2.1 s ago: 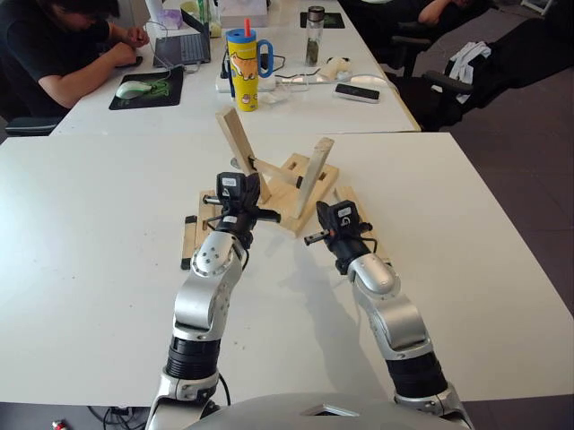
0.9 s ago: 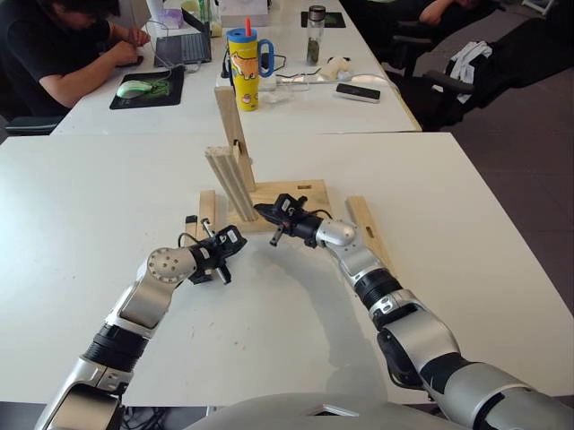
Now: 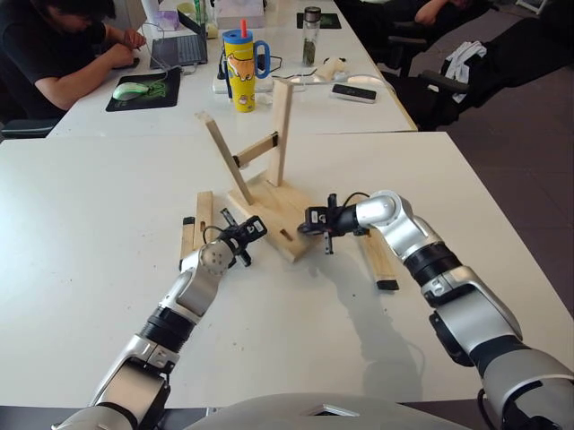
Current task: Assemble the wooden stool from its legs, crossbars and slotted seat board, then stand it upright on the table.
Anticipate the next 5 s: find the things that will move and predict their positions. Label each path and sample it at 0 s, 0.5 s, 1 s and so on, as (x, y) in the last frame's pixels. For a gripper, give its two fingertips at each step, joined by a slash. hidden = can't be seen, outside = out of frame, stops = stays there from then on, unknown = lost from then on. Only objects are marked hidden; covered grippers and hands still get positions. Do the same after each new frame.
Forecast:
wooden stool seat with two legs: (266, 184) (282, 208) (285, 217) (279, 215) stops
wooden crossbar with black ends: (188, 243) (188, 243) (188, 243) (188, 243) (188, 243) (189, 243) (189, 243) (187, 242) (178, 169) (212, 130) (294, 161)
left gripper: (254, 228)/(257, 231) (237, 234)/(240, 236) (205, 213)/(210, 215) (164, 174)/(171, 175) (162, 206)/(176, 206) (169, 236)/(189, 236) (175, 236)/(196, 238) (180, 238)/(193, 240) (169, 166)/(188, 171) (203, 125)/(224, 134) (290, 151)/(305, 166)
right gripper: (298, 230)/(300, 227) (307, 257)/(309, 254) (311, 252)/(313, 249) (313, 226)/(315, 222) (335, 196)/(338, 193) (347, 181)/(352, 178) (340, 189)/(345, 186) (345, 191)/(352, 187) (381, 137)/(388, 135) (375, 106)/(382, 102) (314, 126)/(322, 116)

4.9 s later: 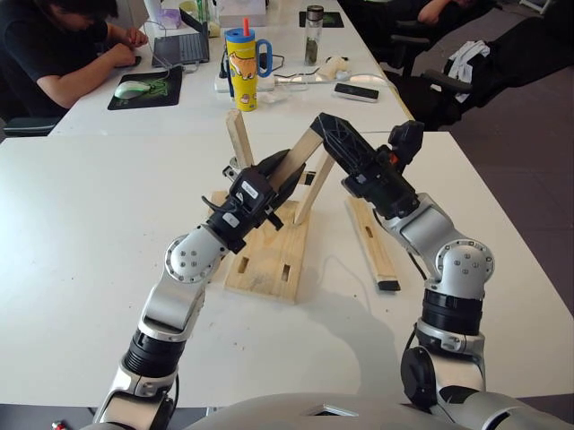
wooden crossbar with black ends: (293, 159) (297, 168) (322, 212) (372, 218) (392, 207) (387, 212) (383, 213) (379, 215) (378, 215) (380, 211) (382, 208)
left gripper: (290, 150)/(305, 164) (292, 159)/(308, 173) (236, 137)/(262, 151) (206, 135)/(237, 146) (212, 145)/(242, 156) (214, 148)/(243, 159) stops
right gripper: (314, 124)/(322, 114) (313, 133)/(325, 125) (336, 184)/(347, 176) (385, 193)/(396, 186) (404, 183)/(416, 176) (399, 189)/(411, 183) (391, 191)/(401, 185) (384, 194)/(394, 188) (381, 194)/(391, 188) (377, 201)/(391, 198) (386, 164)/(402, 162)

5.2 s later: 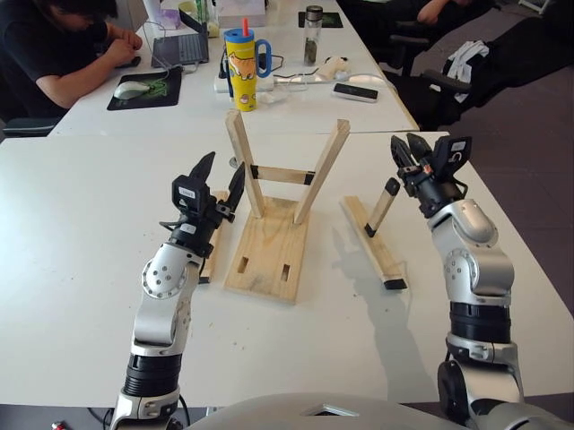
wooden crossbar with black ends: (382, 208) (384, 208) (386, 208) (360, 244) (348, 262) (350, 262) (350, 262) (355, 256) (381, 225) (400, 193) (404, 203)
slotted wooden leg: (373, 242) (374, 242) (374, 243) (330, 253) (310, 258) (311, 258) (311, 258) (318, 256) (352, 244) (378, 236) (378, 236)
left gripper: (214, 151)/(244, 162) (215, 155)/(244, 165) (215, 159)/(244, 168) (216, 156)/(245, 166) (217, 159)/(245, 169) (215, 168)/(243, 175) (214, 172)/(243, 180) (216, 174)/(244, 182) (210, 177)/(238, 182) (204, 180)/(231, 182) (201, 186)/(229, 187)
right gripper: (393, 136)/(408, 133) (401, 119)/(411, 115) (408, 101)/(414, 97) (379, 172)/(384, 168) (366, 207)/(371, 203) (373, 248)/(378, 234) (374, 277)/(378, 257) (377, 269)/(379, 252) (403, 225)/(403, 213) (423, 182)/(418, 173) (425, 192)/(419, 183)

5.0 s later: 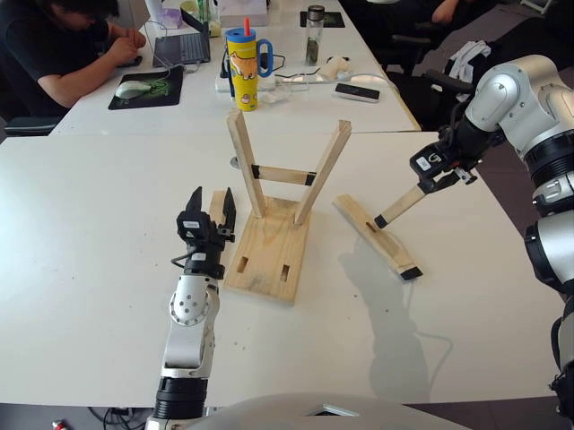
wooden crossbar with black ends: (404, 203) (398, 204) (397, 207) (396, 206) (397, 190) (359, 258) (334, 274) (323, 271) (317, 271) (308, 255) (308, 238)
left gripper: (201, 186)/(229, 187) (201, 186)/(229, 187) (201, 187)/(229, 188) (204, 189)/(233, 191) (227, 196)/(257, 199) (290, 219)/(313, 227) (324, 254)/(341, 266) (320, 266)/(340, 282) (319, 267)/(333, 277) (312, 251)/(324, 259) (311, 236)/(324, 239)
right gripper: (425, 192)/(419, 183) (421, 192)/(414, 183) (419, 197)/(412, 187) (419, 195)/(412, 185) (425, 179)/(419, 168) (387, 240)/(376, 226) (363, 254)/(351, 240) (354, 252)/(340, 237) (357, 250)/(344, 232) (371, 231)/(360, 208) (337, 213)/(333, 195)

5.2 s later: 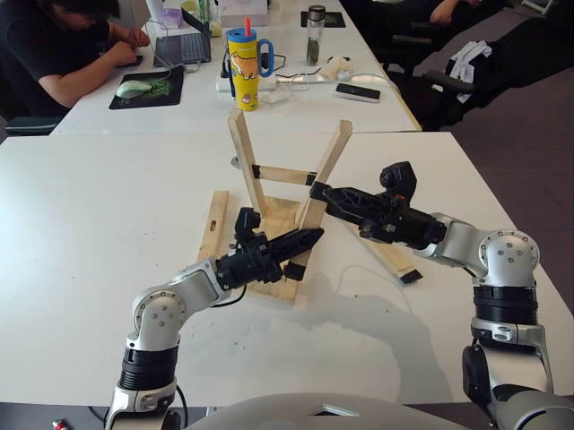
wooden crossbar with black ends: (308, 231) (310, 237) (309, 236) (385, 211) (387, 199) (385, 205) (384, 210) (384, 209) (385, 206) (384, 207) (381, 207)
left gripper: (311, 229)/(324, 231) (313, 235)/(326, 237) (304, 229)/(326, 234) (257, 211)/(265, 210) (268, 214)/(280, 214) stops
right gripper: (323, 206)/(322, 190) (312, 206)/(321, 195) (312, 205)/(324, 196) (389, 187)/(400, 180) (390, 181)/(403, 172) (386, 188)/(398, 179) (382, 196)/(393, 186) (381, 193)/(392, 183) (380, 179)/(392, 172) (391, 109)/(398, 105) (381, 91)/(387, 88)

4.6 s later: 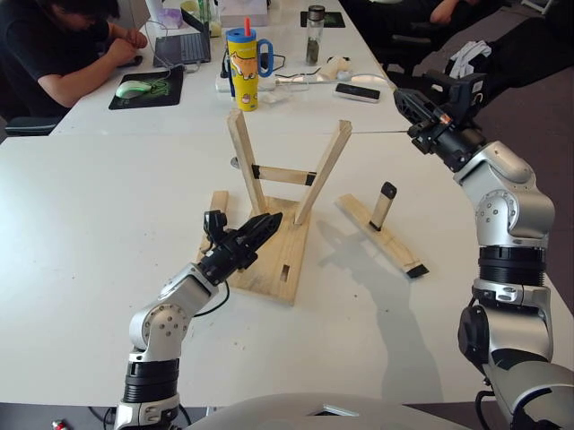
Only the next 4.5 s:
wooden crossbar with black ends: (383, 207) (380, 208) (385, 209) (380, 204) (380, 203) (379, 203) (377, 203) (384, 179) (396, 121) (408, 63)
slotted wooden leg: (381, 236) (381, 236) (379, 236) (374, 231) (376, 230) (376, 230) (375, 229) (367, 207) (351, 156) (335, 106)
left gripper: (270, 213)/(283, 213) (271, 215)/(283, 214) (272, 214)/(284, 213) (272, 213)/(285, 213) (271, 218)/(284, 218) (269, 221)/(286, 222) (267, 223)/(289, 225) (267, 220)/(289, 222) (265, 211)/(286, 214) (264, 202)/(283, 206)
right gripper: (394, 92)/(399, 89) (381, 83)/(386, 80) (386, 136)/(391, 133) (376, 146)/(381, 143) (367, 105)/(373, 101) (367, 161)/(378, 151) (369, 244)/(387, 227) (375, 230)/(391, 217) (370, 194)/(386, 183) (365, 159)/(380, 150)

